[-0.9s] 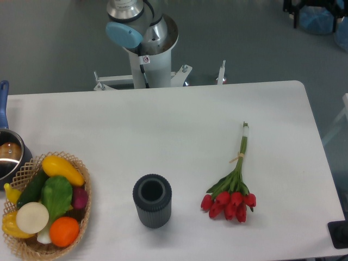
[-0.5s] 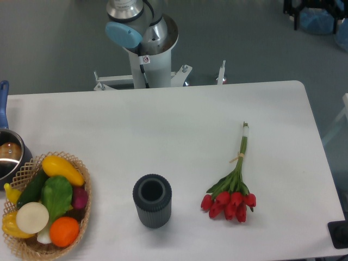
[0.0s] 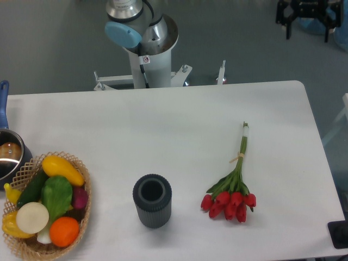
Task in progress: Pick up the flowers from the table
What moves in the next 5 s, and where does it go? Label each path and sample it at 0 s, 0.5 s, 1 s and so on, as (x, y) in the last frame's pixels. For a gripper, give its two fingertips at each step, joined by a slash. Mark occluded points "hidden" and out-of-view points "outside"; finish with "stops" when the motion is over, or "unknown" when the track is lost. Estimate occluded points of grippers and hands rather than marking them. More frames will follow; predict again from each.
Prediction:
gripper: (325, 40)/(289, 38) (310, 62)/(275, 60) (292, 95)/(260, 89) (275, 123)/(246, 115) (266, 149)/(238, 139) (262, 157)/(235, 147) (259, 165)/(233, 154) (252, 169)/(227, 157) (246, 168)/(231, 161) (244, 168)/(236, 164) (245, 167)/(241, 166)

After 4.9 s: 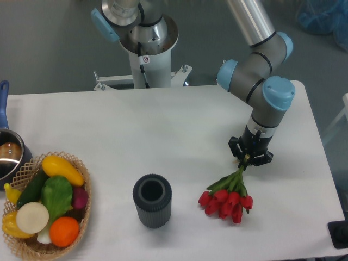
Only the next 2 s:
red tulip bouquet: (233, 184) (245, 184) (258, 180) (271, 175) (278, 172)
gripper: (244, 167)/(240, 166) (254, 167)/(250, 165) (269, 165)/(264, 164) (281, 158)/(276, 157) (284, 154)/(279, 153)

